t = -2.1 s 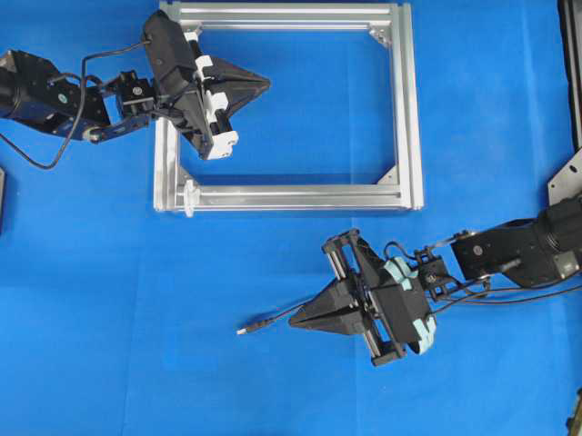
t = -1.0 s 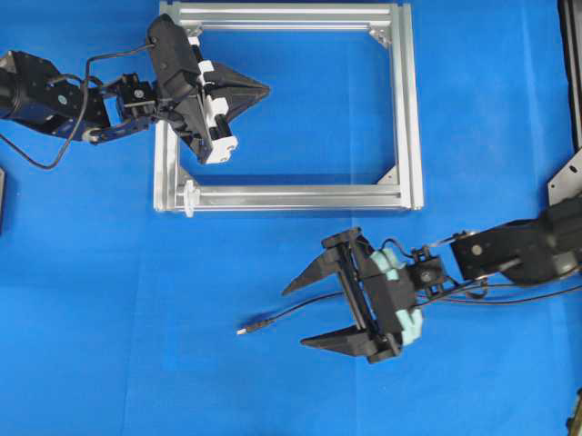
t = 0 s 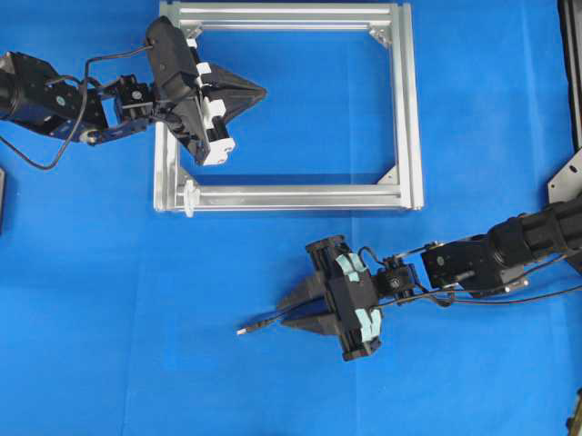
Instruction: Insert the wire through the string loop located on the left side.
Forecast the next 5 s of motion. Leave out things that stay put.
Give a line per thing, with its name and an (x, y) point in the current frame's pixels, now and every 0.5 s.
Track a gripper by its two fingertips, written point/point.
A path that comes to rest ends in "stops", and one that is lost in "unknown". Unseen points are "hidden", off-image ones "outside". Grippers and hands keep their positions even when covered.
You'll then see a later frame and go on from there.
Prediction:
black wire with plug: (408, 298) (408, 298) (409, 294) (410, 293) (410, 293) (410, 293) (409, 285) (405, 245) (398, 228) (387, 232) (384, 235)
robot's right gripper: (284, 326)/(280, 311) (283, 313)/(282, 312) (288, 311)/(288, 310) (290, 310)/(289, 309) (290, 310)/(290, 309) (290, 311)/(290, 309) (289, 308)/(289, 307) (280, 221)/(280, 220) (283, 199)/(283, 198) (249, 198)/(249, 196) (242, 198)/(242, 197)

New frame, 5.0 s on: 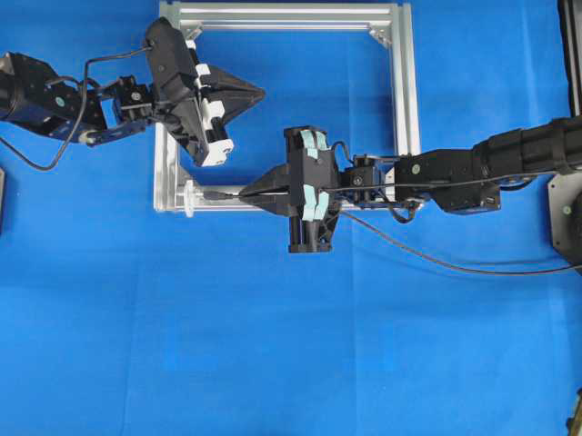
black wire with plug: (384, 235) (384, 235) (382, 236) (381, 236) (374, 237) (363, 240) stops
robot's left gripper: (263, 93)/(264, 96) (263, 93)/(264, 97) (263, 93)/(264, 97) (263, 93)/(264, 96) (263, 93)/(264, 97) (263, 93)/(264, 96) (249, 95)/(250, 98) (169, 87)/(170, 90) (151, 103)/(152, 106) (159, 186)/(159, 190) (159, 189)/(159, 193)
robot's right gripper: (242, 198)/(242, 197) (243, 198)/(243, 197) (242, 198)/(243, 197) (242, 198)/(243, 197) (226, 197)/(226, 196) (198, 196)/(198, 195) stops

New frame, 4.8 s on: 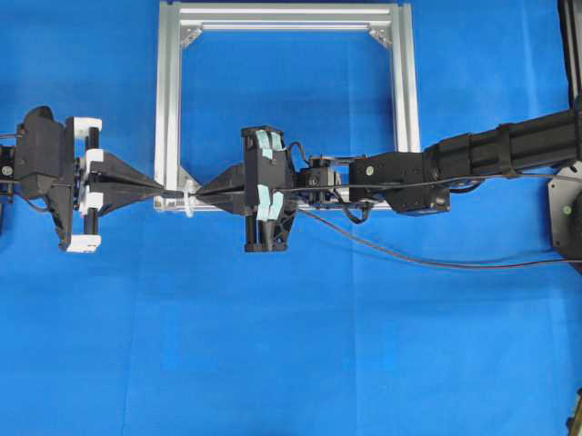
black wire with plug: (362, 241) (362, 241) (362, 241) (362, 241) (362, 241) (362, 241) (362, 242) (354, 245) (340, 251) (326, 257) (317, 252)
robot's left gripper: (159, 189)/(159, 193) (159, 172)/(158, 217) (168, 172)/(167, 230) (173, 178)/(172, 232) (175, 177)/(175, 232) (179, 195)/(179, 204) (179, 197)/(179, 205) (178, 197)/(178, 205) (152, 195)/(152, 203) (106, 189)/(105, 198) (69, 183)/(67, 192)
robot's right gripper: (198, 196)/(198, 195) (199, 196)/(199, 195) (199, 196)/(199, 195) (199, 197)/(199, 196) (199, 196)/(199, 195) (199, 197)/(199, 196) (199, 197)/(199, 196) (199, 226)/(204, 169) stops

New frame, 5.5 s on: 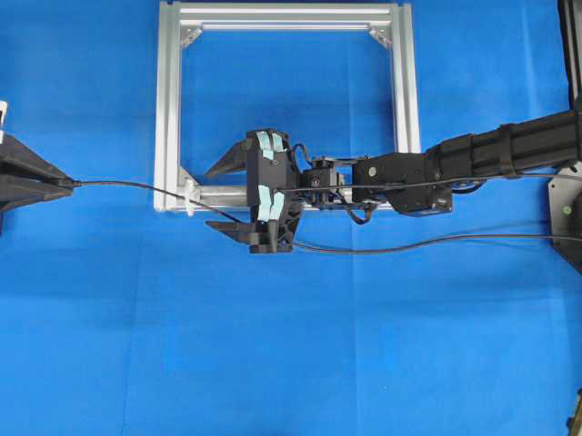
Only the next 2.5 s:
robot's left gripper: (69, 182)/(68, 191) (70, 180)/(69, 190) (74, 153)/(65, 217) stops
robot's right gripper: (203, 227)/(208, 169) (203, 227)/(207, 169) (203, 227)/(207, 169) (200, 224)/(205, 163) (206, 210)/(210, 142) (231, 207)/(235, 137)

